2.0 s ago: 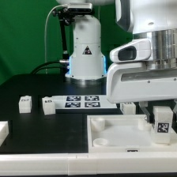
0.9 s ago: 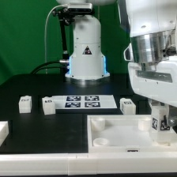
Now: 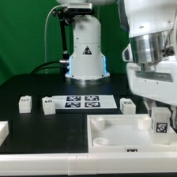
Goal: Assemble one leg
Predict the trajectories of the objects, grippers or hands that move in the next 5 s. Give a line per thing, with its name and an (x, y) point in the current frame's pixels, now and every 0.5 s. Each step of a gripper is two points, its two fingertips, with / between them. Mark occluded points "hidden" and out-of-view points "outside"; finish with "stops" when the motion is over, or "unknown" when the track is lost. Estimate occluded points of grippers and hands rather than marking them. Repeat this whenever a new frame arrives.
gripper: (155, 119)/(175, 125) (149, 123)/outside (146, 126)/outside (151, 126)/(171, 124) (153, 125)/(169, 125) (156, 124)/(168, 126) (160, 124)/(168, 128) (150, 122)/outside (143, 126)/outside (147, 127)/(175, 121) (152, 127)/(170, 123)

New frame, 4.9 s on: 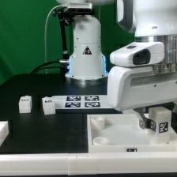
white table leg with markers: (160, 126) (160, 126) (159, 126) (159, 126) (160, 126) (160, 126) (160, 126) (160, 126) (159, 127) (157, 127) (149, 127)
white square tabletop: (129, 133) (129, 133) (129, 133) (130, 134) (130, 134) (130, 134) (130, 134) (130, 134) (129, 134) (128, 134) (122, 133)
gripper: (149, 127)/(173, 122) (155, 126)/(167, 124) (152, 125)/(167, 125) (154, 123)/(167, 126) (156, 123)/(166, 127) (146, 122)/(175, 128) (141, 125)/(175, 125) (143, 127)/(173, 122) (149, 126)/(167, 124) (151, 126)/(166, 124) (143, 124)/(158, 126)

